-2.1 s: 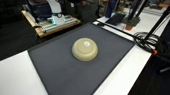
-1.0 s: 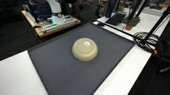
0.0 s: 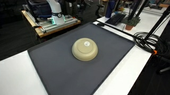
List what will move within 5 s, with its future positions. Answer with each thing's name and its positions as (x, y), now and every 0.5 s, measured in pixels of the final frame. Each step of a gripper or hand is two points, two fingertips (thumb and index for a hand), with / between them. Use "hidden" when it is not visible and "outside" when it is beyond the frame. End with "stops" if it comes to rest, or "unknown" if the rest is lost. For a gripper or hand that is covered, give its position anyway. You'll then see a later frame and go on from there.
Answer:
beige bowl: (85, 49) (85, 49) (85, 49) (85, 49) (85, 49) (85, 49) (85, 49) (86, 48) (87, 47) (87, 46) (88, 46)
gripper: (78, 11)/(82, 14) (80, 22)/(84, 25) (83, 33)/(86, 35) (84, 35)/(86, 37) (85, 34)/(87, 37) (86, 35)/(87, 40) (87, 34)/(88, 39) (88, 35)/(88, 36) (89, 33)/(89, 34) (90, 31)/(90, 32) (90, 30)/(90, 35)

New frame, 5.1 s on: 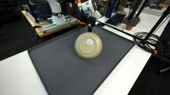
beige bowl: (88, 45) (89, 44) (90, 41) (90, 37) (90, 32) (90, 30) (90, 30) (90, 32) (91, 38) (92, 43) (91, 44)
gripper: (90, 29)/(90, 35) (88, 31)/(89, 34) (90, 29)/(90, 30) (91, 20)/(91, 21) (90, 15)/(90, 16) (90, 15)/(90, 16) (90, 15)/(90, 16) (89, 15)/(89, 16) (91, 26)/(91, 27) (92, 29)/(92, 30) (92, 29)/(92, 34)

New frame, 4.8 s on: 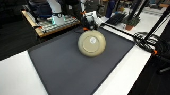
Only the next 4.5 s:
beige bowl: (92, 43) (91, 44) (91, 45) (90, 46) (90, 47) (89, 48) (89, 48) (89, 48) (89, 46) (89, 46)
human hand on the right: outside outside outside outside outside (82, 5)/(83, 6) (82, 6)/(83, 7) (81, 6)/(83, 7) outside (85, 9)/(86, 10)
gripper: (92, 30)/(92, 32) (92, 28)/(92, 36) (94, 30)/(92, 39) (94, 33)/(92, 41) (93, 36)/(91, 43) (92, 36)/(90, 43) (93, 37)/(90, 44) (92, 39)/(89, 44) (91, 34)/(89, 37) (95, 11)/(95, 19)

